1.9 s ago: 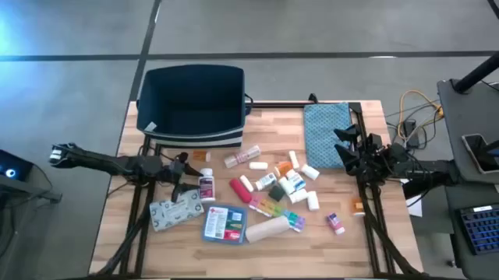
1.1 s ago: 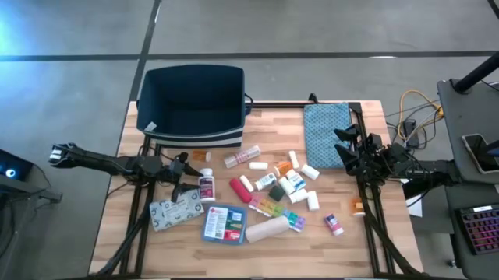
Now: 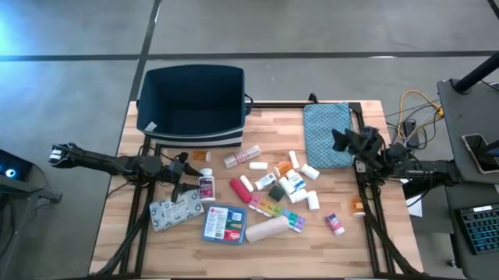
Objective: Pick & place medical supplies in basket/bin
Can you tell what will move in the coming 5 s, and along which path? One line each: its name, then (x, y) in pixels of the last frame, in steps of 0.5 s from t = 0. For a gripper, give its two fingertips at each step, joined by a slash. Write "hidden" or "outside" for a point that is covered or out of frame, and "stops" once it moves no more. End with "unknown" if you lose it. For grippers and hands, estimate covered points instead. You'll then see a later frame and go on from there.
small white bottle: (310, 172) (310, 172) (310, 172) hidden hidden hidden hidden (251, 100) (236, 106) (216, 115) (197, 123)
robot's left gripper: (203, 177)/(202, 187) (203, 177)/(202, 187) (203, 177)/(202, 187) (203, 177)/(202, 187) (203, 177)/(202, 187) (203, 177)/(202, 187) (203, 177)/(202, 187) (203, 177)/(202, 187) (203, 177)/(202, 185) (204, 173)/(204, 175) (197, 175)/(198, 183)
robot's right gripper: (344, 128)/(332, 129) (332, 129)/(327, 128) (314, 165)/(325, 161) (309, 179)/(319, 167) (309, 180)/(317, 171) (308, 177)/(313, 170) (296, 171)/(300, 165) (253, 120)/(259, 115) (222, 102)/(228, 96) (222, 103)/(231, 90) (232, 106)/(239, 86)

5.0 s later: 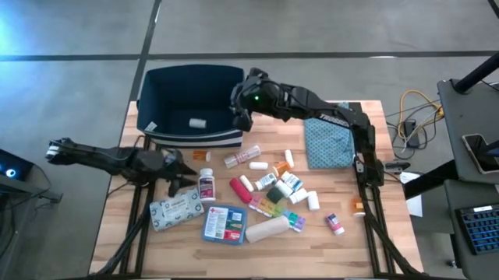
navy fabric basket: (192, 106) (193, 105) (193, 106) (193, 106) (193, 106) (193, 106) (193, 105) (193, 105) (196, 105) (200, 104) (203, 104)
small white bottle: (197, 123) (199, 121) (199, 121) (199, 121) (199, 121) (199, 121) (199, 121) (199, 121) (202, 118) (206, 115) (209, 113)
orange pill bottle: (201, 156) (201, 156) (203, 156) (207, 156) (207, 155) (207, 154) (207, 154) (207, 154) (209, 155) stops
large white bottle with purple label: (207, 186) (207, 186) (222, 183) stops
robot's left gripper: (197, 175)/(198, 183) (199, 151)/(202, 161) (201, 154)/(203, 163) (203, 164)/(204, 168) (213, 170)/(213, 170) (208, 169)/(211, 174) (206, 157)/(214, 167) (200, 149)/(209, 158) (203, 150)/(211, 159) (205, 151)/(212, 161) (209, 154)/(215, 164)
robot's right gripper: (232, 106)/(239, 86) (239, 107)/(247, 89) (239, 107)/(247, 89) (239, 107)/(247, 89) (244, 109)/(250, 91) (256, 102)/(264, 83) (266, 109)/(274, 90) (265, 119)/(271, 100) (262, 121)/(269, 103) (258, 118)/(266, 100) (258, 118)/(267, 100)

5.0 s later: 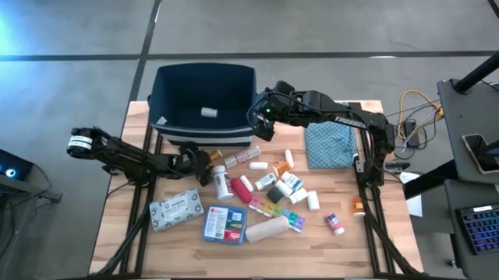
navy fabric basket: (203, 104) (207, 105) (211, 105) (213, 105) (213, 105) (214, 105) (214, 105) (214, 105) (204, 107) (200, 107) (200, 107)
small white bottle: (209, 113) (213, 114) (216, 115) (218, 116) (218, 118) (218, 118) (219, 117) (222, 112) (217, 114) (211, 117) (211, 117)
orange pill bottle: (213, 156) (217, 159) (221, 162) (220, 152) (210, 122) (213, 95) (214, 101) (210, 119) (204, 121) stops
robot's left gripper: (209, 154)/(215, 164) (211, 154)/(218, 164) (222, 158)/(226, 164) (215, 173)/(219, 179) (208, 134)/(216, 140) (207, 92)/(214, 99) (201, 98)/(210, 108) (173, 105)/(187, 114) (165, 143)/(173, 152) (168, 193)/(171, 206) (176, 203)/(180, 216)
robot's right gripper: (258, 118)/(267, 100) (258, 118)/(267, 100) (261, 119)/(269, 102) (262, 119)/(270, 101) (263, 112)/(271, 93) (271, 115)/(280, 97) (275, 117)/(285, 99) (278, 99)/(292, 89) (255, 108)/(266, 98) (271, 107)/(280, 91) (276, 153)/(281, 134)

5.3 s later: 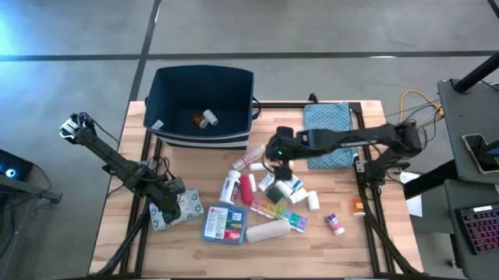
pale pink spray bottle: (249, 157) (249, 158) (249, 157) (248, 152) (228, 124) (209, 113) (211, 129) stops
white gauze roll: (289, 159) (289, 159) (289, 159) (289, 159) (289, 159) (289, 159) (289, 159) (286, 147) (277, 118) (265, 96) (241, 108)
orange pill bottle: hidden (281, 168) (281, 168) (281, 168) hidden (281, 168) (281, 168) (284, 169) (290, 172) (295, 175) (295, 175)
white bottle with blue label: (292, 180) (292, 180) (292, 180) (292, 180) (292, 180) (292, 180) (292, 180) (296, 183) (307, 188) (317, 192) (317, 192)
small white bottle: (284, 188) (284, 188) (284, 188) (284, 188) (284, 188) (284, 188) (284, 188) (287, 190) (294, 196) (299, 202) (299, 207)
small white bottle: (298, 196) (298, 196) (298, 196) (298, 196) (298, 196) (298, 196) (298, 196) (305, 203) (324, 222) (342, 239) (354, 249)
small white bottle: (313, 201) (313, 201) (313, 201) (313, 201) (313, 201) (313, 201) (313, 201) (318, 201) (331, 203) (342, 204) (344, 203)
small bottle with pink label: (335, 224) (335, 224) (335, 224) (335, 224) (335, 224) (335, 224) (335, 224) (338, 224) (344, 223) stops
robot's right gripper: (271, 164)/(272, 145) (262, 161)/(258, 144) (257, 163)/(255, 150) (263, 168)/(262, 163) (233, 105)/(236, 99) (228, 121)/(233, 110) (285, 156)/(290, 137) (283, 163)/(296, 158) (285, 157)/(288, 156) (249, 94)/(252, 93) (219, 119)/(226, 112)

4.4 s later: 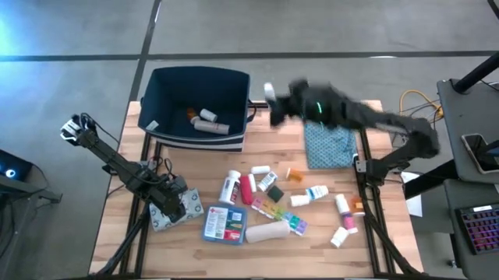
white gauze roll: (270, 94) (246, 106) (222, 117) stops
patterned wipes pack: (176, 210) (176, 210) (176, 210) (178, 214) (181, 215) (189, 212) (196, 212) (200, 211) (203, 209) stops
large white bottle with purple label: (230, 187) (230, 187) (230, 187) (230, 187) (230, 187) (231, 184) (232, 182) (233, 178) (233, 174) (233, 170) (233, 169)
blue first aid kit: (225, 224) (225, 224) (225, 224) (225, 224) (226, 225) (231, 226) (234, 228) (238, 229) (242, 231) (246, 232) (246, 233)
beige bandage roll: (267, 232) (267, 232) (267, 232) (267, 232) (268, 232) (270, 234) (272, 237) (274, 240) (276, 244) (279, 248) (279, 249)
small white bottle: (299, 201) (299, 206) (299, 212) (300, 211) (300, 210) (300, 210) (300, 209) (301, 208) (302, 206) stops
small white bottle: (339, 237) (351, 247) (363, 257) stops
small bottle with pink label: (349, 222) (348, 223) (347, 224) (342, 225) stops
robot's left gripper: (180, 199)/(186, 211) (180, 198)/(186, 210) (163, 197)/(169, 210) (170, 201)/(173, 213) (173, 209)/(176, 220) (184, 206)/(189, 214) (190, 205)/(193, 212) (189, 204)/(194, 211) (200, 200)/(203, 206) (194, 201)/(199, 207) (205, 193)/(208, 197)
robot's right gripper: (262, 98)/(265, 97) (218, 116)/(224, 111) (235, 131)/(242, 113) (240, 185)/(247, 167) (203, 211)/(212, 205) (186, 228)/(199, 221) (203, 225)/(216, 213) (211, 223)/(223, 209) (213, 222)/(225, 208) (217, 224)/(228, 210) (220, 221)/(229, 208)

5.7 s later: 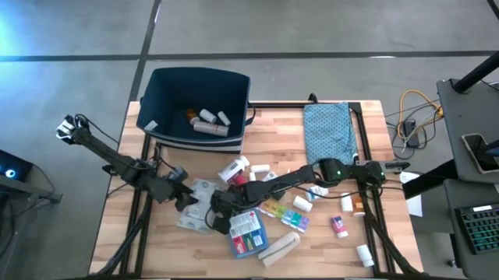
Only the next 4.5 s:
patterned wipes pack: (200, 206) (196, 206) (193, 205) (189, 205) (190, 205) (198, 205) (198, 203) stops
robot's left gripper: (194, 193)/(199, 201) (173, 183)/(183, 191) (173, 183)/(183, 191) (173, 183)/(183, 191) (173, 183)/(183, 191) (171, 183)/(181, 191) (186, 191)/(195, 198) (190, 194)/(199, 203) (193, 186)/(194, 189) (179, 175)/(182, 178)
robot's right gripper: (219, 218)/(225, 203) (207, 210)/(214, 194) (202, 206)/(207, 196) (208, 206)/(212, 197) (194, 204)/(198, 195) (207, 208)/(211, 199) (204, 207)/(208, 198) (200, 206)/(205, 197) (225, 198)/(230, 186) (241, 187)/(249, 177)

